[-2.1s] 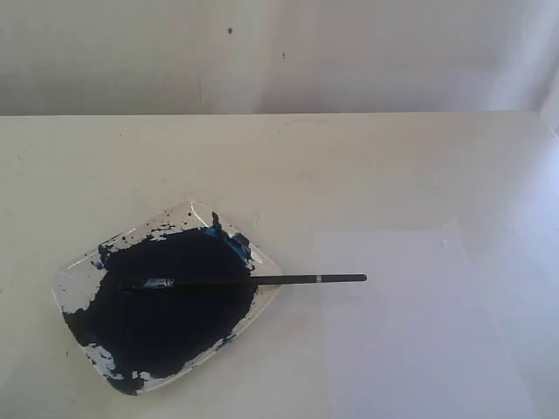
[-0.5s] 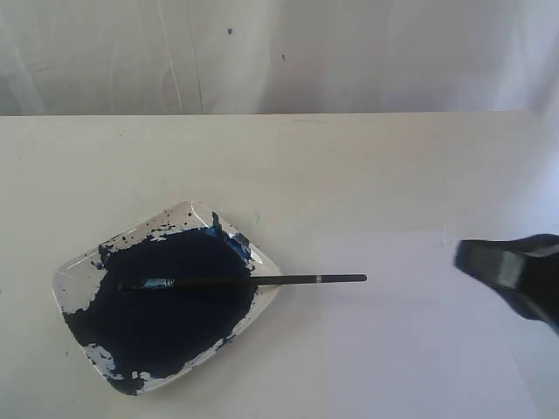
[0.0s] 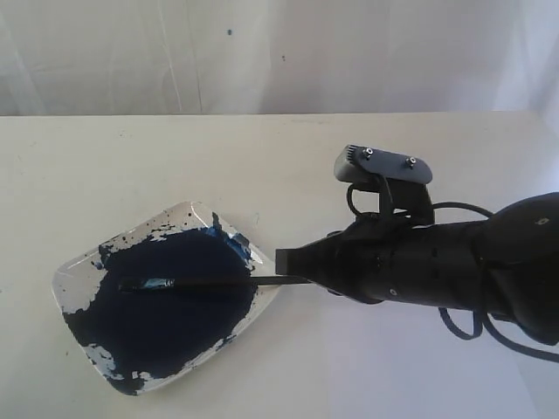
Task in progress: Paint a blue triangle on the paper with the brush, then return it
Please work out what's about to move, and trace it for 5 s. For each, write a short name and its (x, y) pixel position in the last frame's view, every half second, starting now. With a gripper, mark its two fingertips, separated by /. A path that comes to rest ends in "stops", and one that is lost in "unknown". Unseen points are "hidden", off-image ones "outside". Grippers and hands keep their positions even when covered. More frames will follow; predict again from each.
black paintbrush: (243, 281) (243, 281) (243, 281) (243, 281) (243, 281) (242, 277) (241, 271) (238, 262) (235, 260) stops
robot's right gripper: (309, 265)/(309, 265) (307, 263)/(307, 263) (290, 257)/(318, 272) (295, 277)/(314, 298) (308, 266)/(321, 289) (310, 256)/(320, 279) (297, 253)/(307, 275) (311, 230)/(320, 251) (293, 234)/(303, 255) (276, 235)/(285, 256) (268, 232)/(277, 252)

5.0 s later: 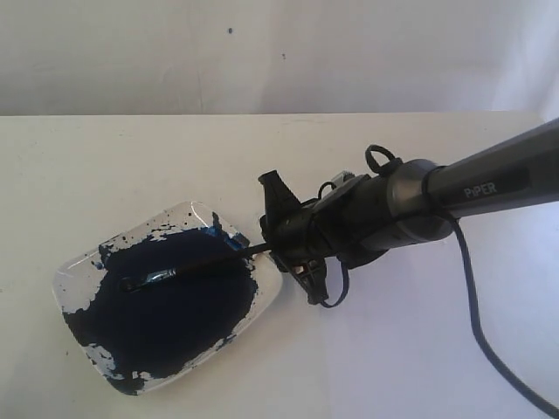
black paintbrush: (232, 257) (231, 255) (229, 254) (229, 244) (234, 183) (232, 135) (199, 103) (160, 106) (167, 169) (154, 149) (142, 142)
robot's right gripper: (268, 232)/(277, 252) (272, 227)/(280, 247) (275, 232)/(279, 241) (277, 230)/(280, 238) (257, 139)/(265, 145) (237, 99)/(247, 102) (213, 36)/(225, 35) (147, 65)/(157, 61) (152, 146)/(161, 142) (141, 126)/(150, 122) (103, 134)/(112, 126)

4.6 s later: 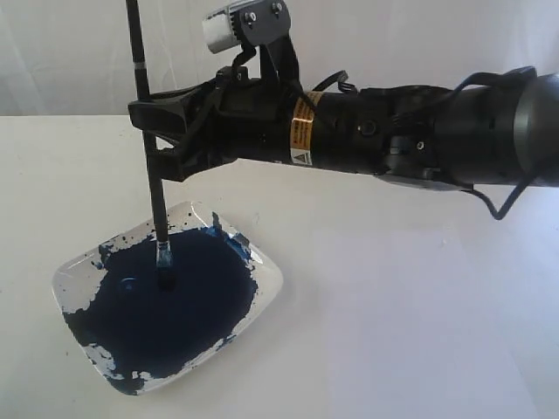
black paintbrush: (150, 141) (140, 142) (129, 142) (156, 133) (173, 126) (169, 112) (182, 98) (203, 107) (211, 121) (250, 111) (339, 80)
robot's left gripper: outside outside outside outside outside outside outside outside (124, 258)/(126, 261) (174, 296)/(175, 300) (257, 261)/(259, 263)
robot's right gripper: (132, 113)/(142, 108) (97, 137)/(106, 129) (94, 115)/(103, 107) (127, 81)/(137, 77) (157, 84)/(166, 81) (156, 88)/(165, 85) (183, 13)/(191, 12) (203, 71)/(211, 69) (205, 93)/(212, 89) (210, 89)/(218, 85) (332, 37)/(341, 31)

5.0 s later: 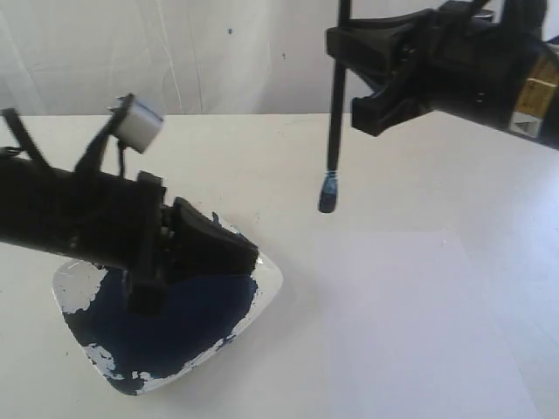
black paintbrush: (339, 80) (366, 112) (393, 144) (414, 169) (413, 168) (413, 168) (413, 168) (412, 166) (406, 172) (404, 178) (407, 183)
robot's left gripper: (257, 261)/(259, 263) (352, 362)/(353, 366) (365, 378)/(367, 381) (363, 405)/(364, 409) (360, 412)/(360, 416) (358, 414)/(359, 417) (356, 414)/(357, 417) (354, 414)/(354, 417) outside stops
robot's right gripper: (332, 37)/(341, 31) (446, 104)/(456, 99) (419, 132)/(427, 127) (408, 143)/(415, 138) (407, 142)/(414, 137) (406, 142)/(414, 137) (406, 142)/(414, 137) (405, 141)/(412, 136) (400, 146)/(407, 142) (395, 153)/(402, 149) (401, 159)/(408, 155)

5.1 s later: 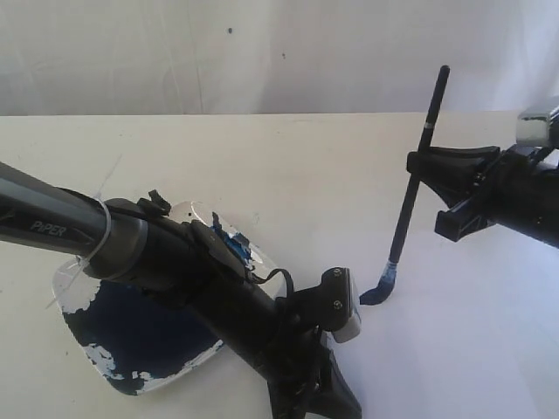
black paintbrush: (413, 184) (461, 166) (465, 138) (463, 165) (449, 178) (434, 191) (458, 201) (490, 204) (491, 179) (499, 148) (486, 155)
robot's right gripper: (408, 159)/(415, 155) (456, 144)/(465, 140) (466, 111)/(475, 107) (458, 139)/(469, 136) (428, 151)/(439, 149) (421, 165)/(431, 163) (459, 178)/(470, 176) (486, 178)/(498, 175) (486, 158)/(499, 155) (502, 118)/(515, 117) (490, 126)/(502, 127)

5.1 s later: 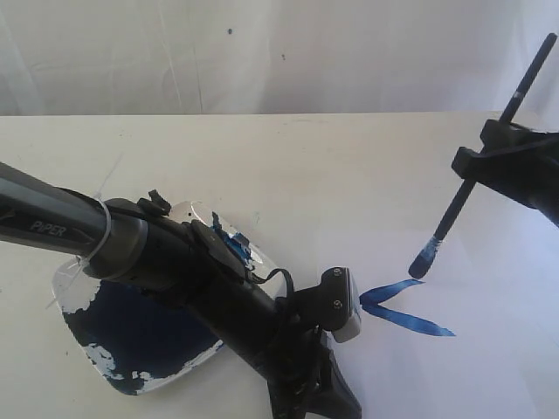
black paintbrush: (483, 156) (480, 166) (480, 167) (485, 179) (492, 193) (495, 199) (501, 194) (506, 188) (518, 175) (515, 185) (466, 103)
robot's left gripper: outside outside outside outside outside outside outside outside (332, 361)/(332, 365) (173, 226)/(175, 230) (65, 276)/(67, 280)
robot's right gripper: (486, 130)/(497, 131) (482, 137)/(493, 137) (482, 138)/(493, 139) (483, 151)/(495, 152) (494, 163)/(506, 164) (495, 169)/(507, 170) (495, 172)/(507, 172) (512, 149)/(525, 150) (534, 123)/(547, 124) (529, 136)/(542, 137) (533, 38)/(539, 48)

